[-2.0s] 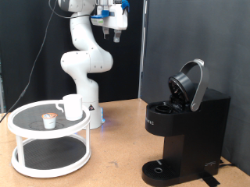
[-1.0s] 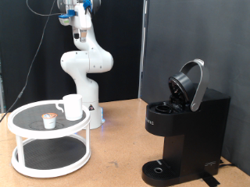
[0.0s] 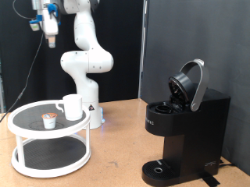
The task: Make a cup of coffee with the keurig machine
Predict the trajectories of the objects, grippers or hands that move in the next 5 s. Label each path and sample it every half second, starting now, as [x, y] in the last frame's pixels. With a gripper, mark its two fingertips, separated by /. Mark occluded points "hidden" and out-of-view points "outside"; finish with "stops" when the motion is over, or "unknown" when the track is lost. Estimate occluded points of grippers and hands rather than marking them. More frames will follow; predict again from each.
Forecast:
white coffee pod with orange lid: [49, 120] [49, 120] [49, 120] [49, 120] [49, 120] [49, 120] [49, 120] [49, 120] [49, 120] [49, 112] [52, 103]
gripper: [49, 44]/[52, 47] [43, 45]/[45, 48] [44, 53]/[45, 56] [44, 73]/[44, 79] [45, 92]/[46, 99] [47, 105]/[48, 112] [48, 112]/[49, 120] [49, 114]/[50, 121] [49, 116]/[50, 120] [50, 110]/[50, 114] [50, 99]/[51, 102]

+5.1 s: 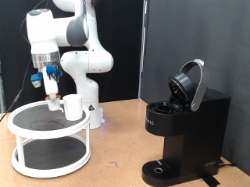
white coffee pod with orange lid: [54, 102] [83, 83] [93, 76] [114, 67] [131, 67] [137, 69] [150, 75] [153, 77] [153, 86] [158, 96] [161, 101]
gripper: [52, 98]/[53, 101] [80, 82]/[81, 82] [90, 75]/[91, 75] [110, 64]/[113, 65] [128, 65]/[132, 67] [131, 67]/[135, 69] [145, 72]/[150, 74] [149, 73]/[154, 75] [148, 81]/[153, 84] [154, 91]/[159, 94] [158, 97]/[163, 101]

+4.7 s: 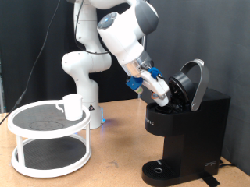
white coffee pod with orange lid: [160, 99] [162, 103] [162, 105] [163, 105] [163, 105] [163, 105] [164, 108] stops
gripper: [156, 93]/[161, 97] [158, 99]/[163, 103] [158, 101]/[164, 106] [159, 95]/[170, 102] [157, 82]/[169, 89] [155, 84]/[166, 93] [155, 90]/[165, 100] [158, 91]/[169, 98] [151, 81]/[161, 85] [158, 68]/[168, 69] [162, 44]/[172, 42]

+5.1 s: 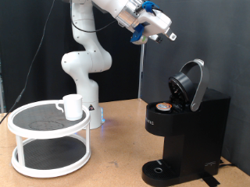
gripper: [162, 42]/[172, 40] [170, 36]/[183, 35] [191, 37]/[205, 37] [199, 36]/[214, 36] [212, 36]/[228, 36] [217, 42]/[234, 43] [217, 45]/[229, 46] [214, 55]/[217, 56] [211, 60]/[211, 60] [205, 61]/[205, 61] [197, 57]/[197, 57]

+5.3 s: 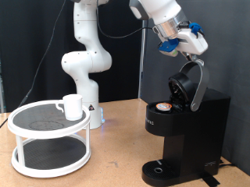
black keurig lid with silver handle: [188, 85] [188, 85] [188, 85] [188, 85] [187, 85] [183, 86] [180, 87] [177, 90] [174, 95] [172, 100] [171, 102]
gripper: [192, 60]/[192, 60] [200, 49]/[200, 49] [202, 54]/[202, 54] [202, 60]/[202, 60] [201, 59]/[201, 59] [193, 61]/[193, 61] [184, 62]/[184, 62] [175, 66]/[175, 66] [164, 73]/[164, 73] [156, 89]/[156, 89] [156, 100]/[156, 100]

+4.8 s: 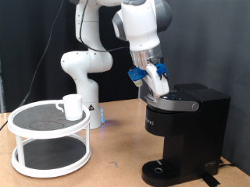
gripper: [156, 96]/[156, 96] [156, 102]/[156, 102] [169, 95]/[169, 95] [180, 74]/[180, 74] [167, 74]/[167, 74] [151, 73]/[151, 73] [143, 75]/[143, 75] [128, 76]/[128, 76] [116, 72]/[116, 72] [100, 73]/[100, 73] [92, 70]/[92, 70]

